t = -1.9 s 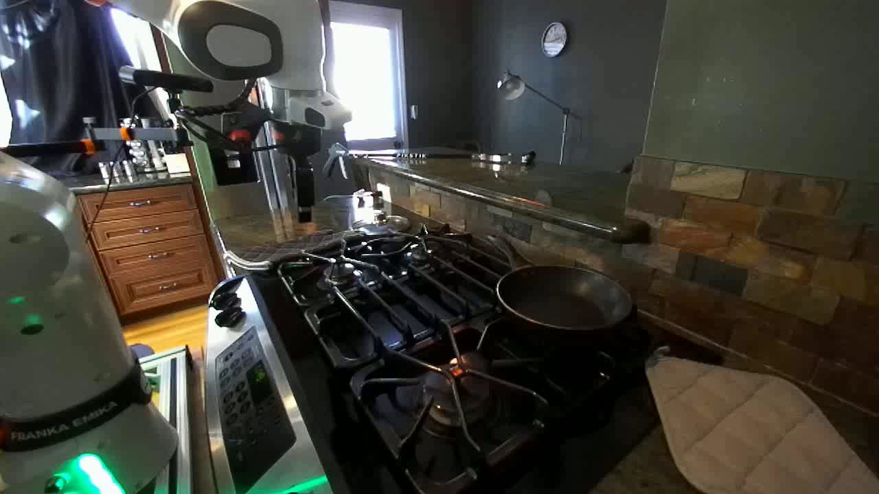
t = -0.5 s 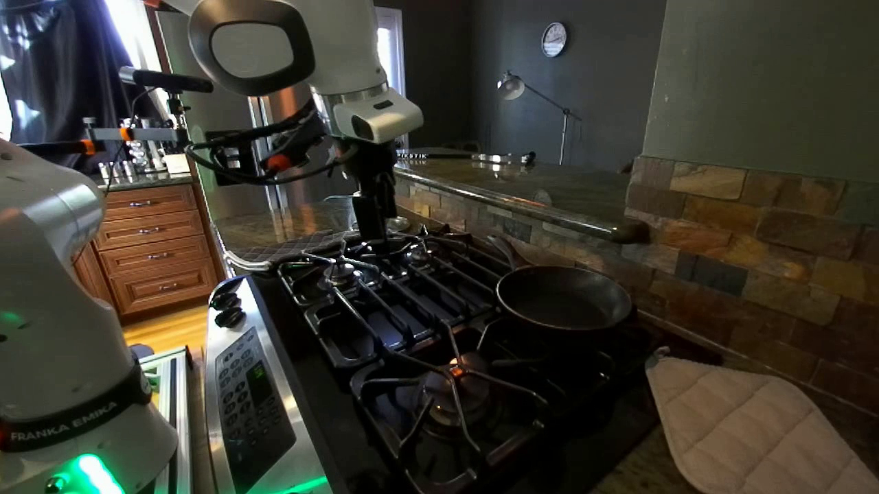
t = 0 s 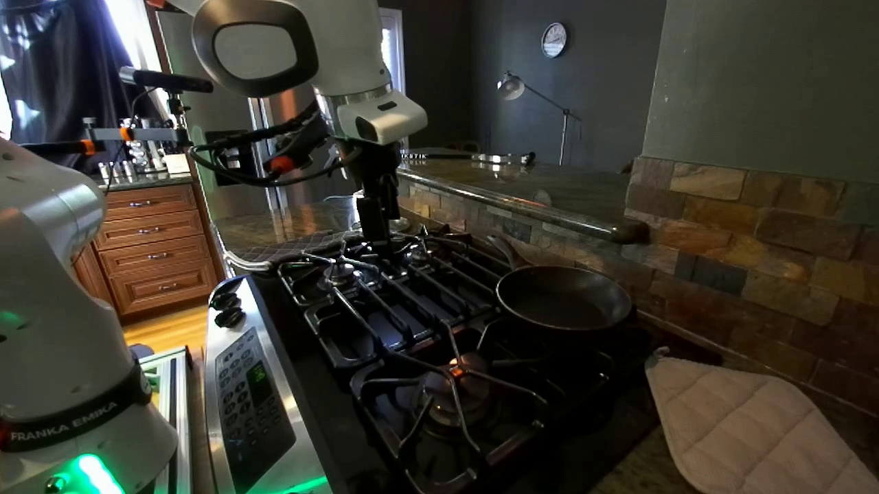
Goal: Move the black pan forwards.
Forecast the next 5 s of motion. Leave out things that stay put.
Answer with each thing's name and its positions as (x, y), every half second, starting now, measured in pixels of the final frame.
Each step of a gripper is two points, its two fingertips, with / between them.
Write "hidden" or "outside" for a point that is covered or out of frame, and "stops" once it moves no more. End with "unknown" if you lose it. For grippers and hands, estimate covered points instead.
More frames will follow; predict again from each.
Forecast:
black frying pan: (562, 295) (562, 295) (562, 295) (562, 295) (562, 295) (562, 295) (560, 294) (558, 293) (556, 292) (540, 300) (523, 308)
gripper: (387, 254)/(394, 221) (398, 262)/(407, 227) (465, 295)/(472, 256) (514, 320)/(509, 280) (541, 337)/(531, 297) (549, 355)/(540, 315) (553, 352)/(549, 334) (561, 343)/(560, 336) (560, 340)/(559, 334) (532, 343)/(533, 336) (507, 356)/(509, 349)

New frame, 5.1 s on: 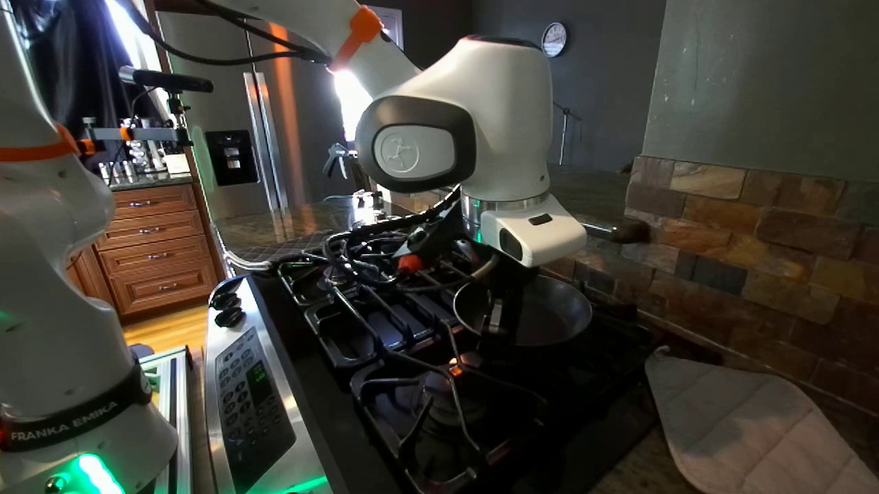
black frying pan: (521, 309) (508, 321) (495, 333) (487, 344) (484, 348) (481, 349) (478, 348) (473, 347) (467, 349) stops
gripper: (505, 358)/(507, 351) (489, 364)/(490, 356) (481, 382)/(483, 373) (477, 409)/(478, 398) (473, 413)/(475, 402) (465, 414)/(467, 404) (454, 411)/(457, 401) (450, 409)/(454, 399) (419, 438)/(434, 403) (414, 443)/(441, 382) (435, 400)/(454, 343)

